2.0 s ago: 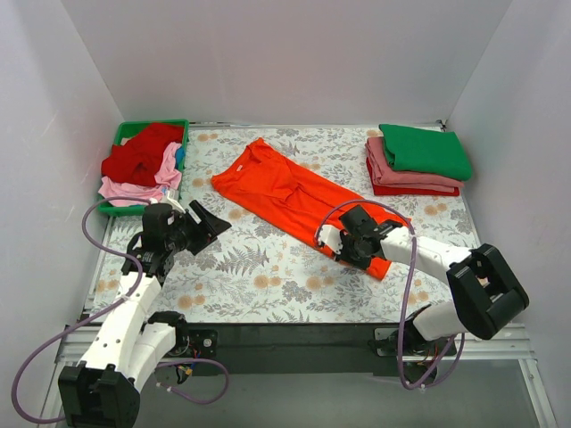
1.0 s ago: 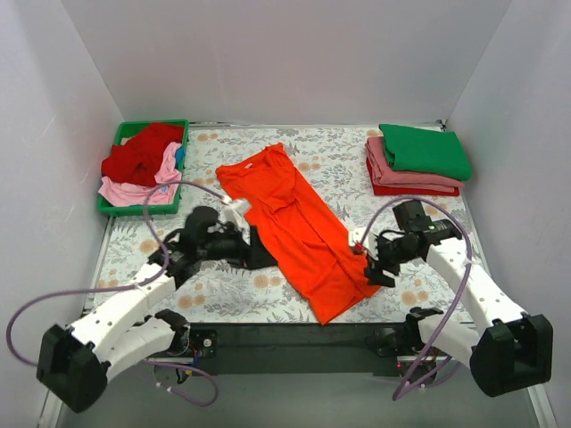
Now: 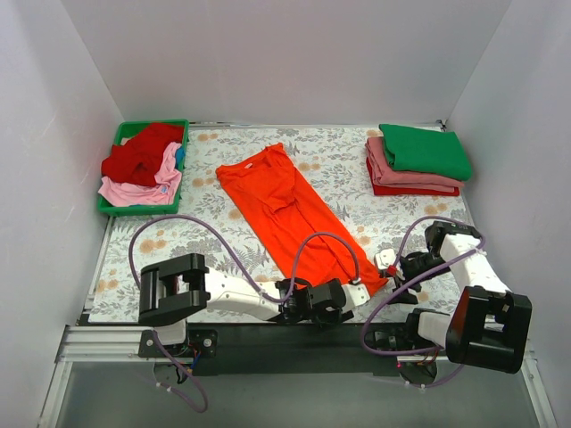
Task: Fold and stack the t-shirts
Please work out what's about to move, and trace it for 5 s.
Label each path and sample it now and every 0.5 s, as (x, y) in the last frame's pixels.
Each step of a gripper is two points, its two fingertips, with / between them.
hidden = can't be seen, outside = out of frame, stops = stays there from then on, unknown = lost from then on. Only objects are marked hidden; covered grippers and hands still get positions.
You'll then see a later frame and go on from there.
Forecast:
orange t-shirt: (298, 228) (296, 228) (292, 229) (288, 227) (284, 219) (282, 211) (282, 209) (280, 207) (279, 206) stops
robot's left gripper: (328, 302)/(334, 319) (327, 310)/(330, 317) (323, 313)/(324, 316) (316, 320)/(317, 323) (297, 270)/(299, 272) (265, 229)/(267, 231) (261, 219)/(263, 221) (245, 177)/(261, 183) (278, 263)/(286, 284) (276, 255)/(284, 272) (279, 259)/(283, 267)
robot's right gripper: (387, 304)/(380, 279) (380, 304)/(372, 282) (374, 298)/(370, 287) (366, 291)/(366, 291) (339, 246)/(339, 246) (308, 200)/(308, 200) (305, 194)/(305, 194) (307, 189)/(313, 177) (337, 248)/(332, 231) (337, 253)/(332, 236) (335, 247)/(330, 229)

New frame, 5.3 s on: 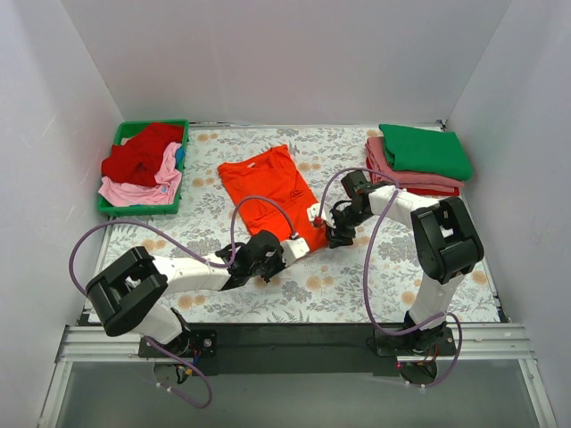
orange t-shirt: (275, 203) (283, 210) (293, 218) (303, 225) (303, 215) (300, 203) (298, 192) (300, 184) (298, 184) stops
robot's left gripper: (280, 264)/(282, 267) (280, 274)/(281, 276) (283, 293)/(284, 295) (282, 265)/(283, 267) (273, 214)/(274, 216) (264, 184)/(266, 186) (260, 175)/(262, 177) (256, 159)/(270, 168) (220, 139)/(248, 145) (207, 187)/(236, 192) (202, 203)/(231, 208)
robot's right gripper: (330, 247)/(327, 233) (328, 239)/(328, 239) (348, 280)/(348, 280) (341, 248)/(341, 248) (328, 197)/(328, 197) (316, 172)/(316, 172) (313, 165)/(313, 165) (315, 154)/(320, 149) (322, 158)/(342, 148) (311, 173)/(330, 169) (309, 176)/(309, 176)

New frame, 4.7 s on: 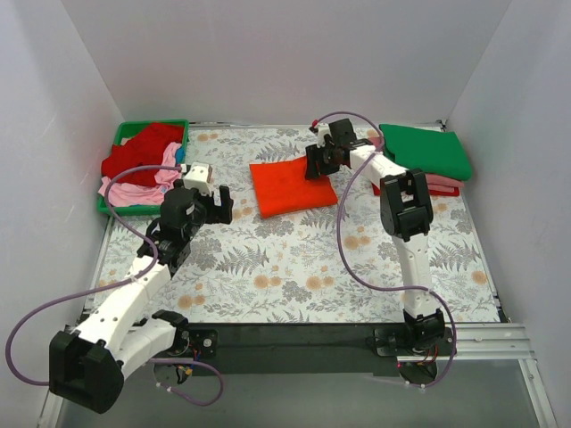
orange t-shirt: (293, 185) (302, 180) (317, 172) (349, 156) (383, 128) (401, 125) (415, 124) (421, 125) (418, 125) (406, 125) (416, 130)
robot's left gripper: (203, 196)/(232, 200) (199, 204)/(228, 209) (196, 209)/(226, 215) (198, 210)/(227, 217) (199, 210)/(228, 217) (200, 210)/(229, 218) (201, 211)/(229, 218) stops
robot's right gripper: (306, 177)/(317, 174) (311, 176)/(311, 176) (323, 157)/(323, 157) (359, 138)/(359, 138) (396, 110)/(396, 110) (422, 103)/(422, 103) (427, 110)/(427, 110) (436, 105)/(436, 105) (434, 103)/(434, 103) (411, 102)/(411, 102) (433, 112)/(433, 112)

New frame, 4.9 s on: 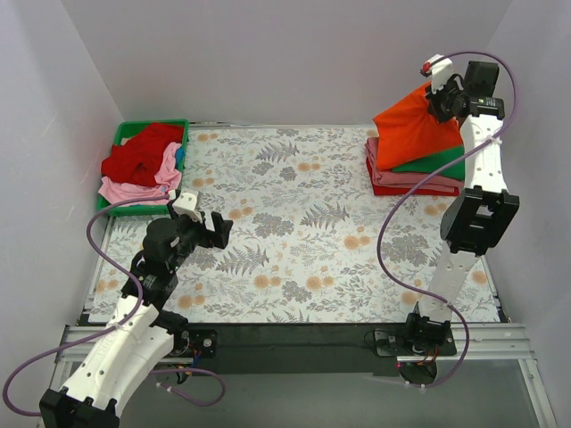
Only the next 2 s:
orange t-shirt: (416, 129) (417, 135) (419, 144) stops
robot's left gripper: (204, 212)/(232, 220) (205, 213)/(233, 221) (205, 213)/(233, 221) (206, 213)/(234, 221) (200, 195)/(232, 195)
robot's right gripper: (430, 109)/(430, 109) (438, 115)/(438, 115) (445, 132)/(454, 126) (431, 142)/(454, 126) (387, 153)/(411, 134)

